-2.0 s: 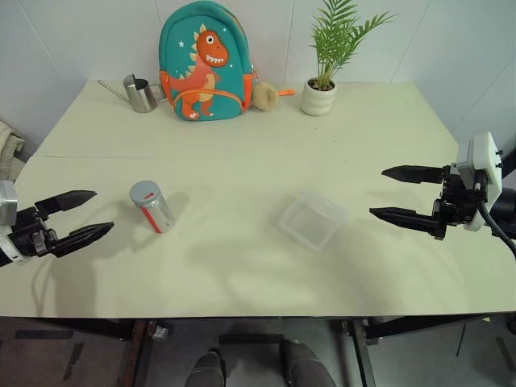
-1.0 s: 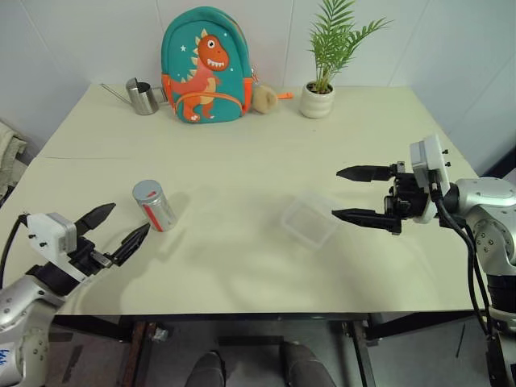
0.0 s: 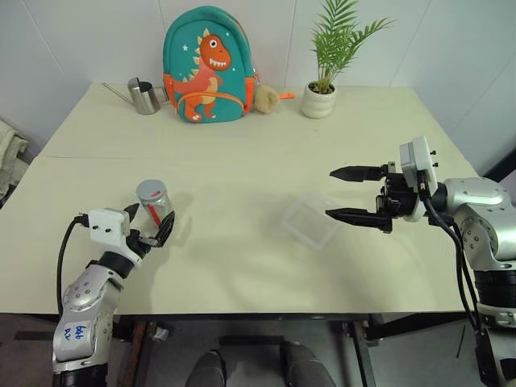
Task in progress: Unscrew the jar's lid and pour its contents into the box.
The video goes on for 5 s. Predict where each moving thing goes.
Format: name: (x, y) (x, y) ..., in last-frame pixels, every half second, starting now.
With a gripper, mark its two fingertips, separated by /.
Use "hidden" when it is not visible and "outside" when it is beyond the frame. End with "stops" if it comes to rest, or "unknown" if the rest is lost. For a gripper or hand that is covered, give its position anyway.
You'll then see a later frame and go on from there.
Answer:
silver jar with red stripe: (158, 207) (156, 207) (163, 208) (172, 195) (220, 198) (249, 198) (251, 198) (252, 202) (253, 208) (253, 212) (249, 211)
gray lid with red arrow: (151, 191) (148, 191) (158, 193) (164, 181) (217, 180) (249, 177) (251, 178) (252, 182) (253, 188) (252, 192) (249, 191)
left gripper: (140, 203)/(174, 211) (143, 198)/(178, 204) (149, 198)/(181, 202) (160, 186)/(188, 189) (219, 185)/(233, 199) (255, 183)/(260, 204) (257, 183)/(261, 205) (258, 186)/(262, 210) (260, 192)/(263, 217) (261, 194)/(264, 223) (257, 193)/(259, 222)
right gripper: (329, 174)/(325, 211) (330, 172)/(325, 209) (331, 170)/(324, 207) (320, 159)/(306, 195) (287, 153)/(260, 181) (267, 151)/(232, 174) (268, 158)/(233, 181) (263, 163)/(235, 188) (254, 170)/(238, 200) (247, 175)/(239, 207) (241, 167)/(231, 209)

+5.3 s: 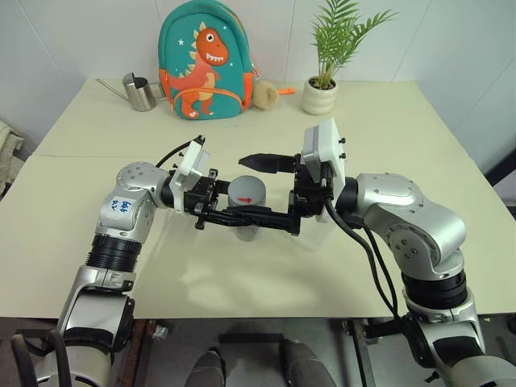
right gripper: (238, 162)/(226, 210) (233, 160)/(220, 203) (229, 161)/(217, 202) (253, 158)/(238, 202) (276, 150)/(257, 191) (256, 148)/(236, 188) (233, 153)/(214, 191) (235, 156)/(216, 193) (245, 158)/(226, 195) (254, 161)/(235, 199) (261, 161)/(242, 199)

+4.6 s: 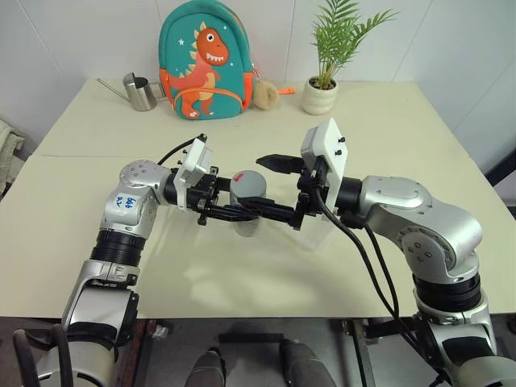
right gripper: (256, 161)/(237, 199) (263, 160)/(243, 198) (267, 159)/(248, 198) (268, 158)/(249, 197) (253, 148)/(232, 188) (244, 148)/(223, 186) (248, 151)/(227, 187) (252, 154)/(231, 191) (255, 156)/(235, 193) (256, 157)/(237, 197) (252, 162)/(238, 194)

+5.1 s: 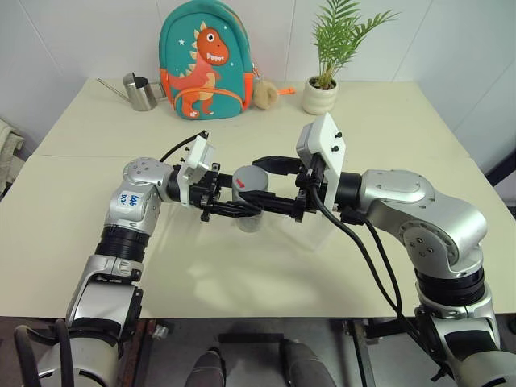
silver jar with red stripe: (250, 202) (250, 202) (250, 202) (242, 192) (234, 183) (229, 177) (259, 164) (289, 151) (321, 139) (329, 127) (322, 110)
gray lid with red arrow: (250, 180) (250, 181) (250, 181) (302, 200) (354, 220) (397, 237) (397, 240) (397, 242) (400, 245) (407, 250) (412, 253)
left gripper: (257, 184)/(262, 211) (257, 184)/(262, 211) (257, 184)/(262, 211) (249, 175)/(255, 201) (241, 167)/(247, 190) (236, 163)/(242, 185) (267, 156)/(274, 168) (298, 150)/(307, 151) (332, 143)/(340, 141) (340, 131)/(349, 127) (334, 113)/(339, 99)
right gripper: (252, 163)/(239, 193) (251, 164)/(239, 194) (250, 164)/(239, 193) (303, 187)/(290, 208) (355, 209)/(341, 222) (401, 228)/(385, 235) (411, 228)/(391, 244) (421, 228)/(397, 254) (428, 226)/(401, 258) (422, 222)/(395, 253) (417, 216)/(389, 247)

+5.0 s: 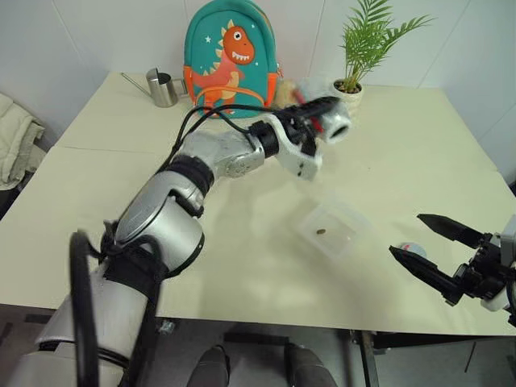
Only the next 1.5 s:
silver jar with red stripe: (322, 110) (254, 139) (247, 173) (247, 177)
gray lid with red arrow: (412, 253) hidden (395, 241) (394, 241)
small brown pellet: (321, 231) (315, 227) (308, 224) (307, 224)
left gripper: (334, 113)/(339, 99) (244, 129)/(265, 138) (240, 159)/(261, 170) (243, 153)/(265, 174)
right gripper: (417, 216)/(389, 247) (400, 205)/(381, 239) (387, 210)/(374, 245) (385, 209)/(372, 244)

